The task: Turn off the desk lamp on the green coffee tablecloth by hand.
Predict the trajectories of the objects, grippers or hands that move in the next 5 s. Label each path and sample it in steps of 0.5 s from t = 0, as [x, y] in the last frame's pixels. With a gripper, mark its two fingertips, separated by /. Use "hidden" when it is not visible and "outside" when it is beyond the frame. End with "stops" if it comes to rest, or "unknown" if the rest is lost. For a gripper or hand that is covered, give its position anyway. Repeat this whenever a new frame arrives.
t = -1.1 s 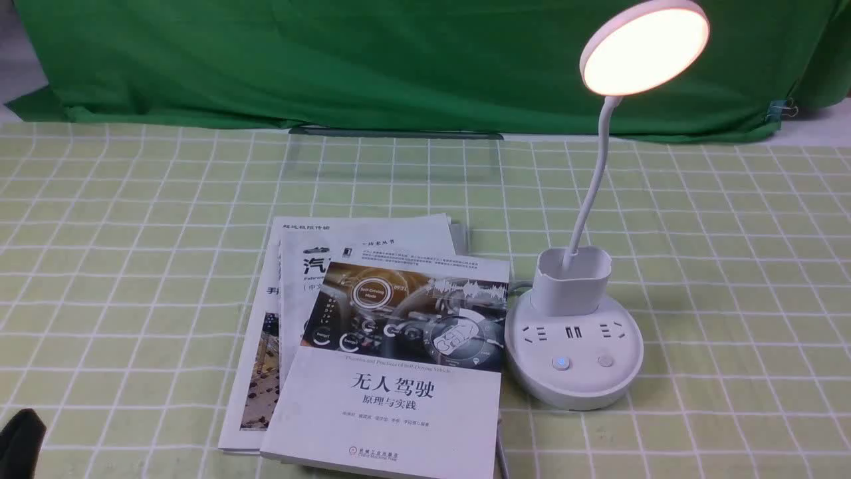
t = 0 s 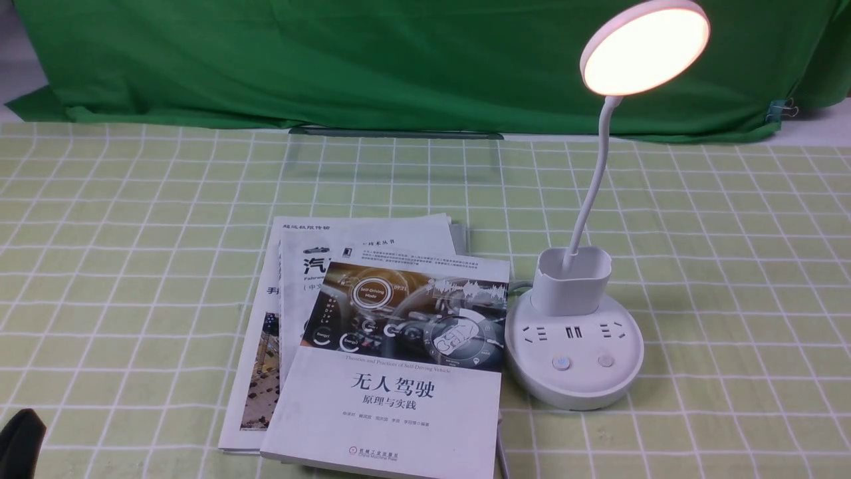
robot's right gripper: outside outside outside [648, 338]/[652, 336] [592, 325]/[596, 323] [584, 326]/[588, 324] [593, 310]/[597, 309] [592, 338]/[595, 336] [599, 319]/[603, 317] [595, 335]/[599, 333] [590, 337]/[594, 335]

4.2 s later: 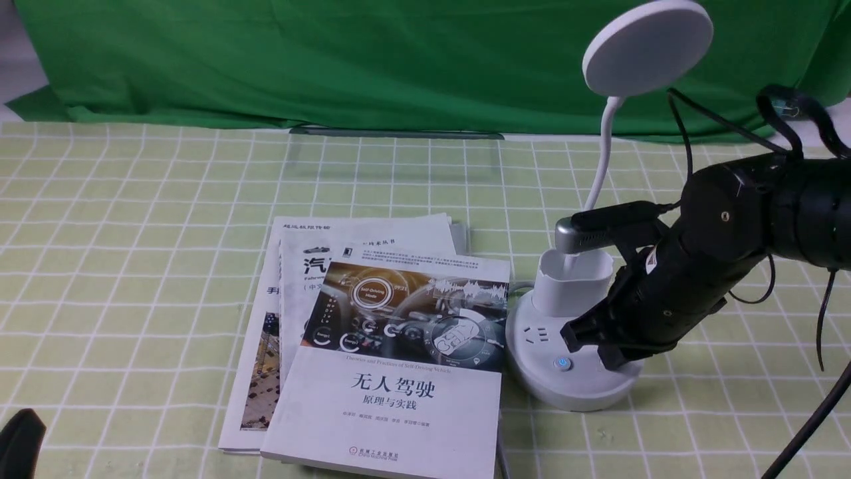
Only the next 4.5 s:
robot's right gripper: [594, 339]/[598, 338] [594, 318]/[598, 316] [589, 339]/[593, 337] [644, 320]/[649, 319] [728, 269]/[735, 266] outside outside outside stops

